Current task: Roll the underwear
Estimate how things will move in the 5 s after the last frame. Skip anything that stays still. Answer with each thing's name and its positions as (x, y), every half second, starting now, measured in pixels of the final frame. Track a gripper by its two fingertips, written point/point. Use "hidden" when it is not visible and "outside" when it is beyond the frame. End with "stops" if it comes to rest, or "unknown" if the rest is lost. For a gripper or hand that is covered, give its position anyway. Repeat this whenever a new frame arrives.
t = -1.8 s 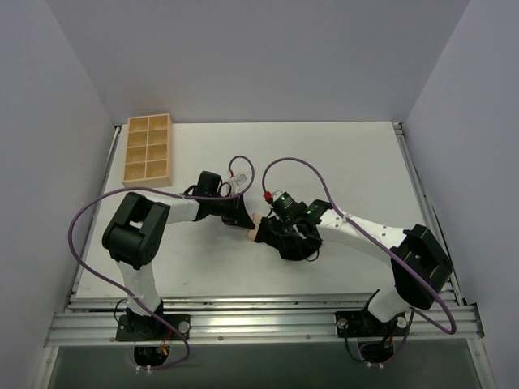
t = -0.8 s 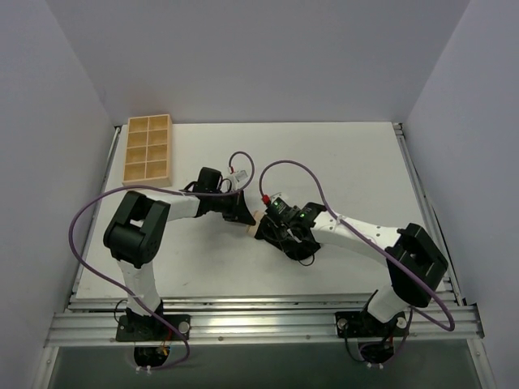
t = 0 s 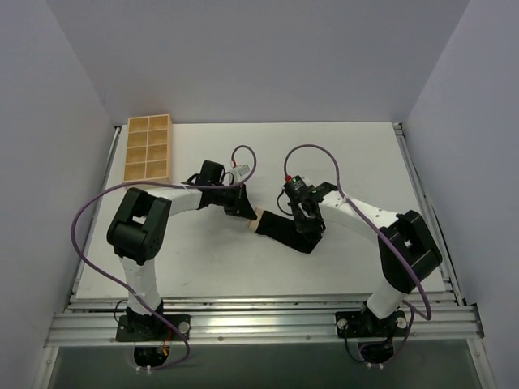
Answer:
robot's right gripper: (305, 231)/(305, 231) (307, 225)/(312, 224) (287, 193)/(289, 193) (272, 198)/(272, 198) (261, 205)/(261, 205) (259, 207)/(259, 207) (263, 207)/(265, 207) (268, 214)/(270, 214) (276, 217)/(285, 217) (298, 218)/(308, 218) (298, 217)/(307, 216)

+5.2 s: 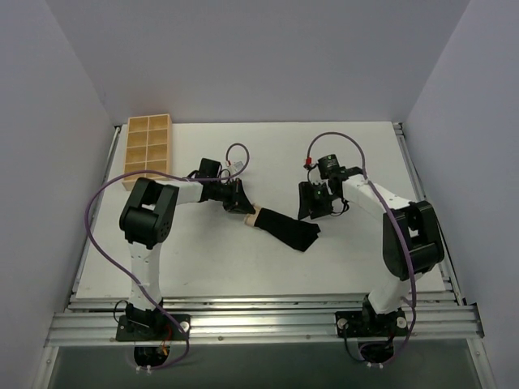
robot's left gripper: (254, 212)/(255, 212) (254, 211)/(255, 211) (254, 211)/(255, 211) (254, 211)/(255, 211) (254, 212)/(255, 211) (255, 212)/(255, 212) (254, 208)/(256, 207) (251, 206)/(255, 205) (251, 206)/(255, 204) (251, 204)/(255, 203) (232, 200)/(237, 198)
robot's right gripper: (300, 218)/(309, 218) (302, 228)/(309, 228) (302, 229)/(305, 228) (304, 230)/(306, 229) (311, 222)/(311, 222) (315, 221)/(315, 221) (315, 215)/(319, 215) (285, 211)/(288, 211) (259, 204)/(261, 204) (254, 210)/(256, 210) (256, 208)/(258, 208)

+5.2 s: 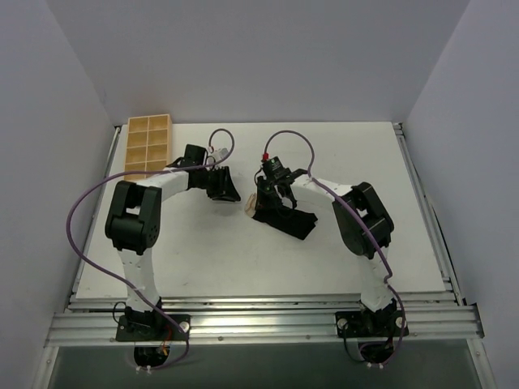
robot's left gripper: (236, 199)/(241, 198) (245, 201)/(250, 201) (246, 206)/(252, 206) (246, 206)/(251, 206) (245, 206)/(251, 206) (244, 210)/(250, 209) (234, 206)/(242, 204) (238, 183)/(245, 184) (253, 197)/(258, 199) (258, 214)/(263, 216) (260, 243)/(266, 245)
robot's right gripper: (257, 208)/(259, 208) (257, 204)/(260, 204) (259, 204)/(261, 204) (264, 207)/(267, 207) (281, 223)/(284, 223) (286, 237)/(288, 237) (296, 233)/(298, 234) (308, 227)/(310, 227) (311, 206)/(316, 207) (316, 206)/(321, 207) (320, 222)/(325, 223)

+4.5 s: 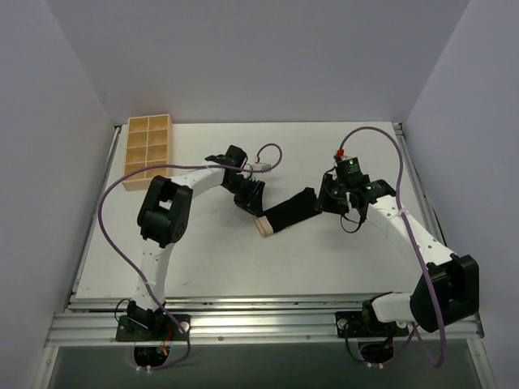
black underwear with beige waistband: (288, 211) (285, 224) (283, 231) stops
robot's left gripper: (258, 214)/(263, 216) (261, 245)/(267, 247) (255, 242)/(265, 243) (255, 204)/(255, 204) (274, 240)/(274, 240) (278, 252)/(278, 252) (271, 256)/(271, 256) (268, 232)/(274, 233) (253, 242)/(265, 244) (259, 252)/(272, 253) (265, 254)/(272, 254)
robot's right gripper: (317, 207)/(322, 208) (320, 222)/(325, 224) (308, 225)/(314, 226) (305, 220)/(310, 221) (302, 219)/(307, 220) (291, 210)/(294, 211) (289, 207)/(291, 208) (294, 201)/(297, 202) (300, 199)/(304, 200) (302, 209)/(307, 210) (301, 217)/(305, 218)

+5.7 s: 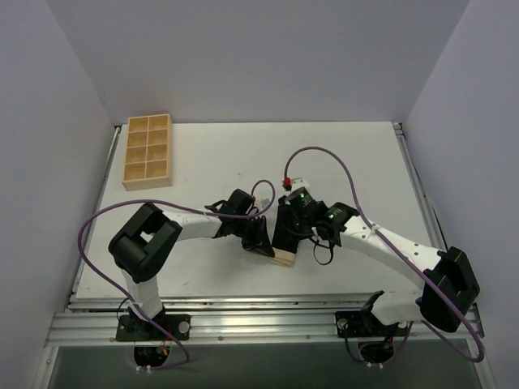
black underwear with beige waistband: (288, 232) (280, 224) (270, 222) (264, 223) (260, 223) (257, 227) (254, 233) (256, 230) (262, 222) (261, 226) (259, 230)
robot's left gripper: (273, 255)/(273, 255) (270, 239)/(270, 239) (261, 234)/(261, 234) (257, 234)/(257, 234) (255, 235)/(255, 235) (250, 233)/(251, 231) (219, 232)/(223, 226) (214, 238)/(220, 231) (222, 219)/(229, 216) (229, 224)/(235, 223) (239, 233)/(245, 233)
robot's right gripper: (285, 234)/(294, 232) (270, 244)/(282, 238) (265, 245)/(275, 234) (262, 244)/(270, 233) (264, 239)/(266, 235) (261, 238)/(261, 237) (252, 265)/(253, 263) (247, 250)/(248, 249) (252, 243)/(253, 243) (251, 250)/(252, 250) (249, 253)/(250, 253)

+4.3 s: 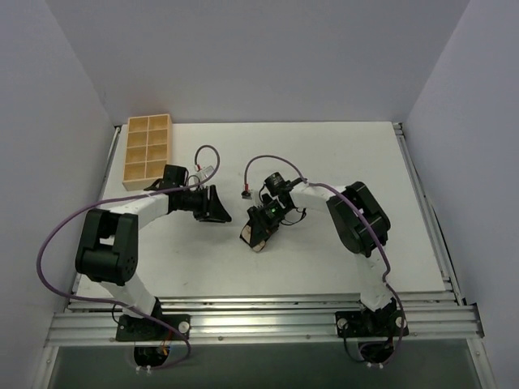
robot's left gripper: (226, 221)/(232, 219) (237, 231)/(243, 231) (242, 233)/(248, 234) (242, 240)/(247, 241) (244, 242)/(244, 242) stops
robot's right gripper: (251, 247)/(251, 246) (249, 252)/(250, 252) (248, 254)/(249, 254) (248, 254)/(249, 254) (250, 252)/(252, 252) (255, 247)/(256, 247) (255, 245)/(257, 245) (260, 225)/(265, 224) (259, 215)/(261, 215) (266, 218)/(267, 218) (253, 222)/(254, 222)

